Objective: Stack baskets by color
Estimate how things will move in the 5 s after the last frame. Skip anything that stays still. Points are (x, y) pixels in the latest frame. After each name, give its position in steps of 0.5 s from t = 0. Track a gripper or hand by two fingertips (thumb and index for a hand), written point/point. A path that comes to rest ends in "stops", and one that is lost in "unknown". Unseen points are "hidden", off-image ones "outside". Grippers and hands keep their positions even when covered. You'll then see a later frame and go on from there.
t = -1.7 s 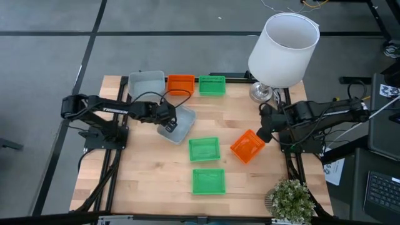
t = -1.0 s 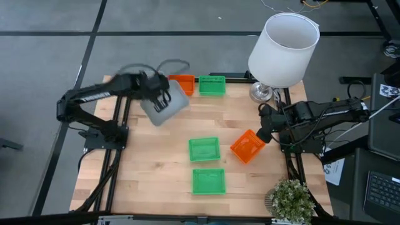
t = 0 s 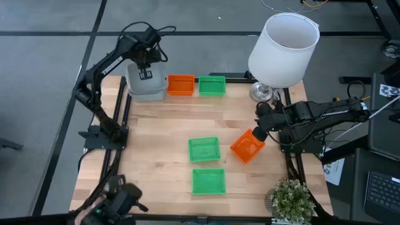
orange plastic basket: (248, 146) (248, 146) (248, 146) (248, 146) (248, 146) (248, 146) (248, 146) (248, 146) (225, 130) (212, 120) (206, 115)
green plastic basket: (204, 149) (204, 149) (204, 149) (204, 149) (204, 149) (204, 149) (204, 149) (204, 149) (197, 149) stops
hand on the left: (107, 204)/(106, 193) (103, 195)/(101, 182) (103, 191)/(98, 178) (105, 191)/(96, 177) (113, 199)/(106, 185) (121, 209)/(119, 196) outside outside outside outside outside
robot's left gripper: (145, 63)/(145, 63) (145, 64)/(145, 64) (148, 68)/(148, 68) (150, 69)/(150, 69) (149, 67)/(149, 69) (149, 69)/(150, 70) (167, 89)/(167, 91) (167, 104)/(167, 105) (158, 99)/(159, 101) (161, 100)/(161, 101) (162, 99)/(163, 100)
robot's right gripper: (255, 121)/(257, 118) (254, 119)/(256, 116) (253, 119)/(255, 116) (253, 119)/(255, 116) (253, 119)/(255, 116) (253, 119)/(255, 116) (249, 117)/(251, 114) (247, 137)/(249, 135) (225, 133)/(226, 130) (199, 119)/(200, 116) (234, 120)/(235, 117)

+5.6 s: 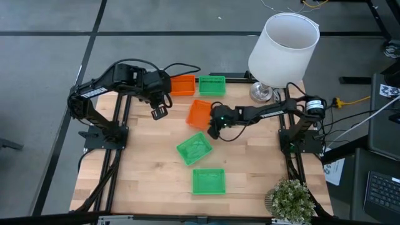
orange plastic basket: (199, 114) (197, 114) (196, 114) (196, 114) (196, 114) (195, 113) (191, 107) (188, 101) (182, 89) (181, 81) (182, 79)
hand on the left: outside outside outside outside outside outside outside outside (152, 220)/(152, 210) (157, 212)/(156, 202) (159, 202)/(159, 190)
robot's left gripper: (163, 98)/(164, 100) (167, 98)/(167, 99) (188, 107)/(189, 109) (190, 107)/(191, 111) (188, 101)/(190, 104) (189, 103)/(191, 105) (189, 108)/(191, 110) (190, 102)/(190, 102) (186, 79)/(186, 79) (184, 72)/(184, 72) (185, 72)/(185, 72)
robot's right gripper: (208, 125)/(209, 123) (214, 132)/(215, 129) (235, 130)/(235, 127) (246, 133)/(246, 129) (262, 126)/(261, 123) (259, 129)/(259, 125) (259, 129)/(258, 125) (259, 130)/(259, 126) (255, 132)/(254, 129) (263, 117)/(262, 113) (262, 118)/(262, 114)

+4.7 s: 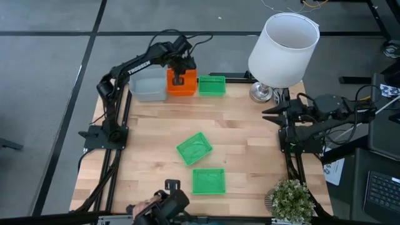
hand on the left: (159, 207)/(159, 196) (159, 198)/(159, 186) (160, 197)/(161, 186) (163, 199)/(164, 187) (167, 202)/(167, 189) (170, 204)/(170, 190) (171, 202)/(171, 187) (170, 211)/(168, 196) (169, 216)/(167, 203) (169, 218)/(166, 206) (169, 220)/(166, 209)
robot's left gripper: (185, 71)/(185, 71) (185, 70)/(185, 70) (186, 73)/(186, 73) (187, 74)/(187, 74) (187, 74)/(187, 76) (189, 71)/(189, 73) (191, 67)/(191, 70) (191, 66)/(191, 68) (187, 92)/(187, 94) (186, 102)/(187, 104) (186, 94)/(186, 95)

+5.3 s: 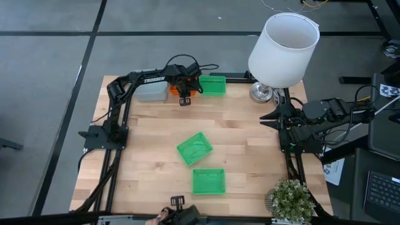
robot's left gripper: (188, 93)/(188, 95) (185, 97)/(186, 99) (162, 117)/(162, 119) (155, 131)/(155, 133) (163, 130)/(163, 132) (160, 125)/(160, 127) stops
robot's right gripper: (260, 123)/(260, 119) (260, 123)/(260, 119) (256, 124)/(256, 120) (247, 129)/(247, 125) (243, 129)/(243, 126) (241, 130)/(241, 126) (240, 130)/(240, 127) (240, 130)/(240, 126) (231, 127)/(232, 123) (211, 138)/(211, 135) (198, 148)/(198, 145)

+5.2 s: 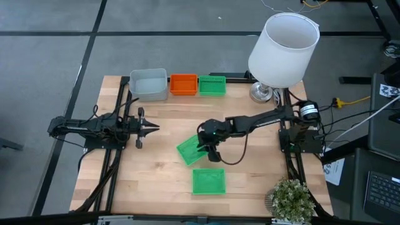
green plastic basket: (194, 149) (194, 149) (194, 149) (196, 146) (196, 127) (201, 111) (206, 97) (212, 83) stops
robot's right gripper: (198, 152)/(197, 149) (202, 159)/(201, 156) (205, 157)/(204, 154) (207, 154)/(206, 152) (206, 138)/(206, 138) (211, 101)/(211, 101) (217, 92)/(217, 92) (218, 93)/(218, 92) (216, 91)/(217, 89) (219, 94)/(219, 92) (212, 151)/(212, 148)

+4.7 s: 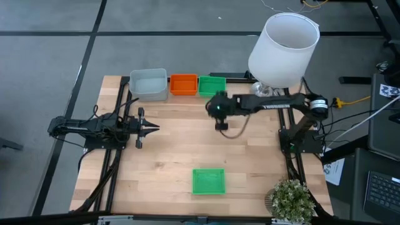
green plastic basket: (209, 181) (209, 181) (209, 181) (209, 181) (209, 176) (211, 128) (212, 79) (213, 82) (213, 84) stops
robot's right gripper: (212, 113)/(213, 110) (210, 162)/(209, 159) (208, 170)/(208, 165) (209, 171)/(209, 163) (211, 166)/(211, 161) (204, 105)/(204, 105) (218, 72)/(218, 72) (219, 77)/(219, 76) (219, 79)/(219, 76) (215, 75)/(216, 70) (201, 110)/(202, 106)

